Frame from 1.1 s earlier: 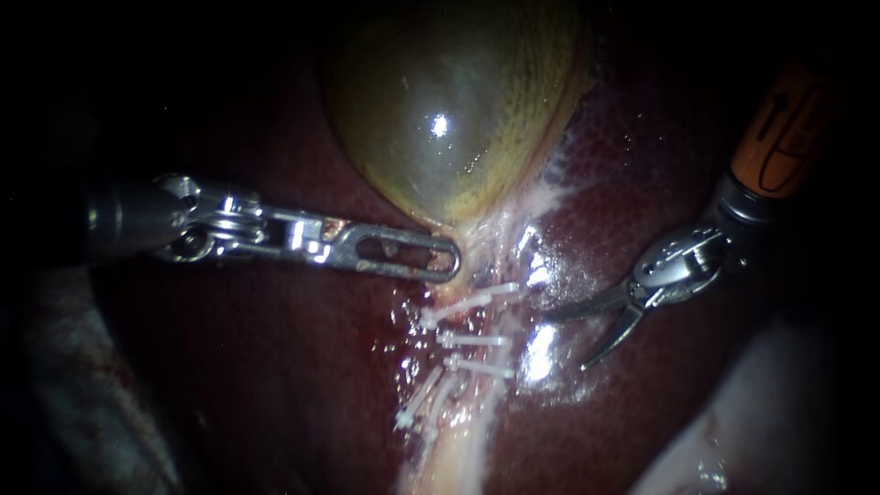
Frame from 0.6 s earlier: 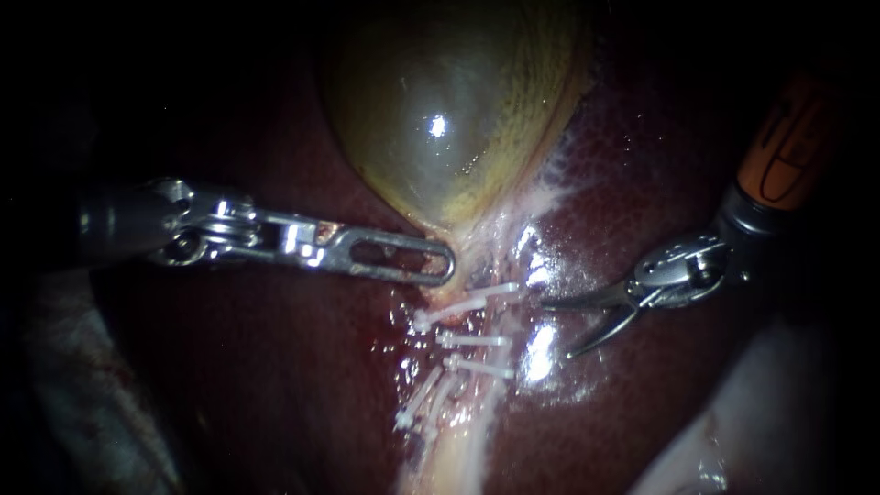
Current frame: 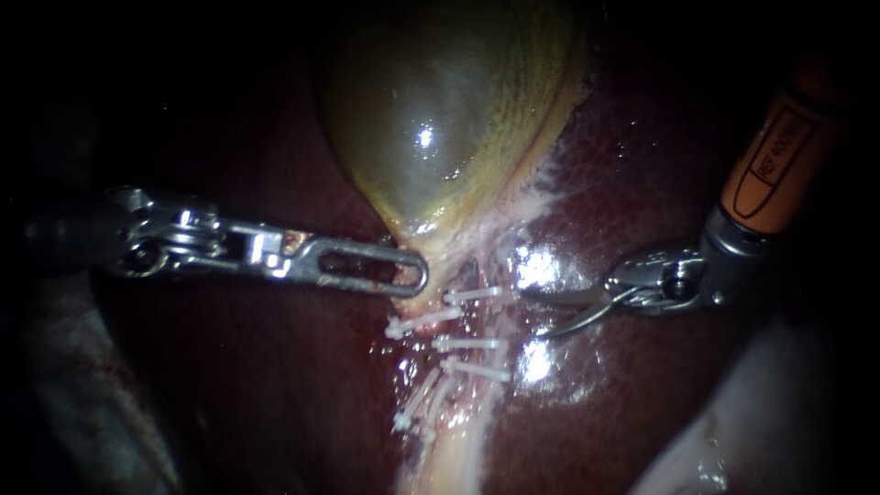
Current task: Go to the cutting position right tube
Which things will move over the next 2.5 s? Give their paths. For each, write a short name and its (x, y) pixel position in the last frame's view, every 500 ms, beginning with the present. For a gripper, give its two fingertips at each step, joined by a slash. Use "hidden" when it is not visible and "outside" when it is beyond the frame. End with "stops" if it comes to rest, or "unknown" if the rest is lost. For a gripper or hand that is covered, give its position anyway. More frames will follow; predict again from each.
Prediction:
white surgical clip: (422, 322) (400, 318) (401, 322) stops
left gripper: (426, 272)/(422, 281) (403, 265)/(399, 274) (403, 271)/(399, 279) stops
right gripper: (518, 294)/(535, 337) (505, 305)/(518, 345) (487, 316)/(481, 353) (476, 318)/(465, 353) (466, 320)/(450, 353) (458, 321)/(438, 353)

